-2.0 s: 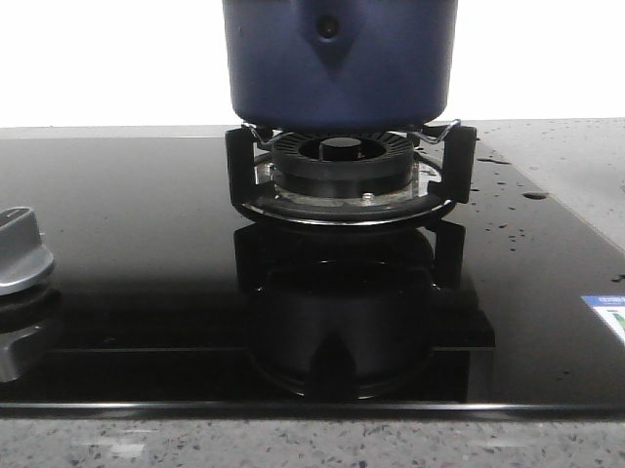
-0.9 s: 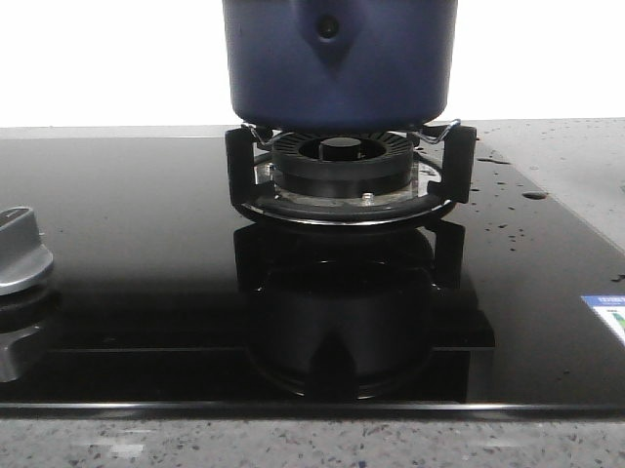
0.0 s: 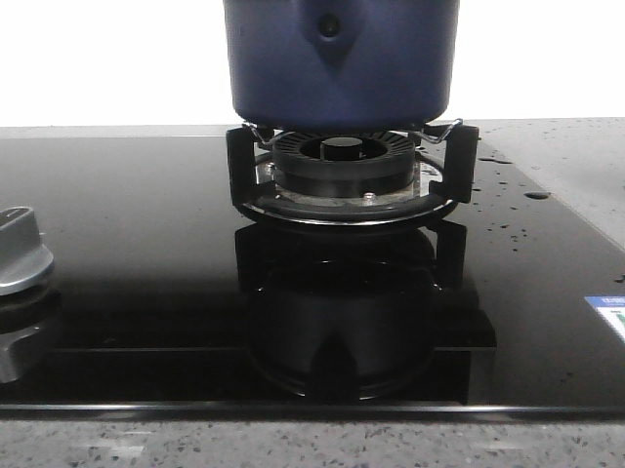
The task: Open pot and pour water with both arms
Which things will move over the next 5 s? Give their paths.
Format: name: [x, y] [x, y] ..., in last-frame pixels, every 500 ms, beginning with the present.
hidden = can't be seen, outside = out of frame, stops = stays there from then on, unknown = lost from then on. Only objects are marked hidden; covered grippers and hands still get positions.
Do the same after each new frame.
dark blue pot: [340, 63] [340, 63] [340, 63] [340, 63] [340, 63] [341, 63] [343, 62] [348, 62] [352, 63] stops

